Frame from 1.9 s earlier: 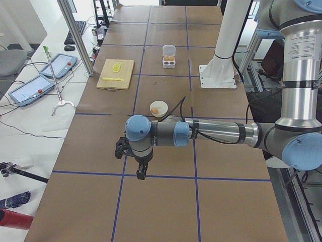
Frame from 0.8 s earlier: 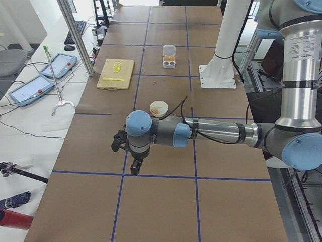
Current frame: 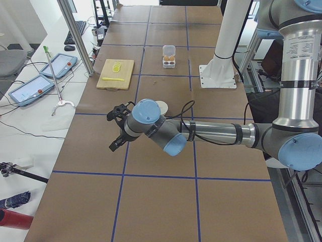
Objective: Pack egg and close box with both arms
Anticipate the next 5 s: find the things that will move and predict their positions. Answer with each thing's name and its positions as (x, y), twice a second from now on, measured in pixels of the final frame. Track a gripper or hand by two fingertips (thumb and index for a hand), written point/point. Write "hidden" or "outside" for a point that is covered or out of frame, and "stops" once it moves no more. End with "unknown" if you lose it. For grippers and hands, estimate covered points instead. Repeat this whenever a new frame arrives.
seated person's hand: outside outside outside outside outside outside outside (264, 79)/(262, 75) (263, 87)/(260, 83) (263, 91)/(258, 87) (263, 90)/(258, 88)
robot's left gripper: (114, 148)/(129, 136) (120, 131)/(135, 121) (134, 112)/(146, 103) (145, 108)/(155, 100) (150, 110)/(160, 103) (152, 110)/(160, 104) (153, 111)/(161, 106) stops

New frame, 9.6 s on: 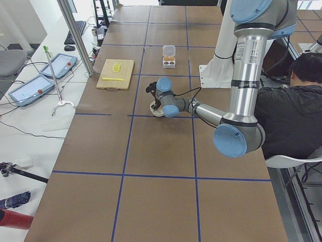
brown egg: (155, 106) (154, 107) (154, 107) (153, 107) (153, 106) (153, 106) (153, 105) (154, 101) (154, 92) (154, 83) (158, 75)
robot's left gripper: (156, 109)/(162, 104) (155, 108)/(160, 104) (154, 109)/(160, 104) (154, 110)/(161, 104) (155, 109)/(162, 103) (156, 108)/(161, 103) (156, 108)/(162, 103) (156, 106)/(162, 101) (160, 102)/(166, 97) (157, 87)/(164, 82) (155, 69)/(162, 66)

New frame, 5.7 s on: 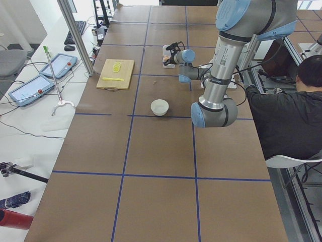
robot's left gripper: (164, 63)/(170, 59) (166, 60)/(172, 57) (166, 59)/(171, 56) (166, 59)/(172, 57) (167, 60)/(172, 57) (167, 59)/(175, 56) (164, 56)/(173, 52) (156, 57)/(166, 53) (141, 64)/(151, 59) (127, 97)/(135, 88) (121, 133)/(128, 121)

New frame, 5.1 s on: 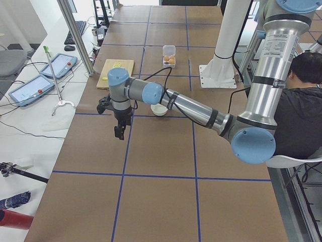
robot's left gripper: (122, 139)/(129, 126) (142, 173)/(145, 155) (146, 176)/(148, 157) (143, 174)/(146, 155) stops
robot's right gripper: (163, 3)/outside (162, 6)/(160, 2) (161, 19)/(160, 15) (164, 35)/(164, 31) (166, 49)/(166, 45) (164, 52)/(166, 47) (159, 44)/(160, 39) (155, 30)/(154, 25) (158, 13)/(156, 8) (168, 5)/(167, 0) (170, 5)/outside

